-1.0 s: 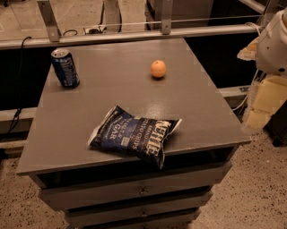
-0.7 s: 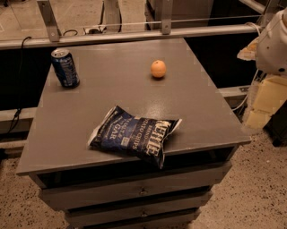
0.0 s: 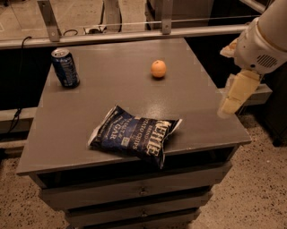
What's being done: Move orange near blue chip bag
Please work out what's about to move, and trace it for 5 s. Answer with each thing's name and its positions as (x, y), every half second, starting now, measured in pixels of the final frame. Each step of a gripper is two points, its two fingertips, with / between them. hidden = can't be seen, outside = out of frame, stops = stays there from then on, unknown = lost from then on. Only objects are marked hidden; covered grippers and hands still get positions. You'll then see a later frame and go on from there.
orange: (158, 69) (158, 69) (158, 69) (158, 69) (158, 69) (159, 68) (160, 66) (163, 65) (168, 66) (162, 75) (157, 84)
robot gripper: (223, 115)/(222, 53) (197, 98)/(205, 48) (177, 88)/(193, 47) (161, 82)/(181, 49) (150, 79)/(171, 51) (146, 76)/(163, 53) (149, 72)/(159, 58) (153, 69)/(157, 61) (158, 71)/(162, 59) (152, 79)/(157, 67) (147, 88)/(152, 75)

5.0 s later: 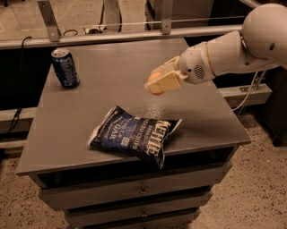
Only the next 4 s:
orange: (157, 84) (152, 90) (148, 98) hidden hidden (159, 106) (158, 102) (166, 104) (164, 105)
robot gripper: (147, 88)/(152, 75) (142, 94)/(147, 81) (139, 101)/(143, 88) (136, 113)/(149, 87) (136, 121)/(157, 83) (145, 119)/(164, 83) (165, 112)/(181, 76) (193, 100)/(204, 61) (218, 89)/(225, 45)

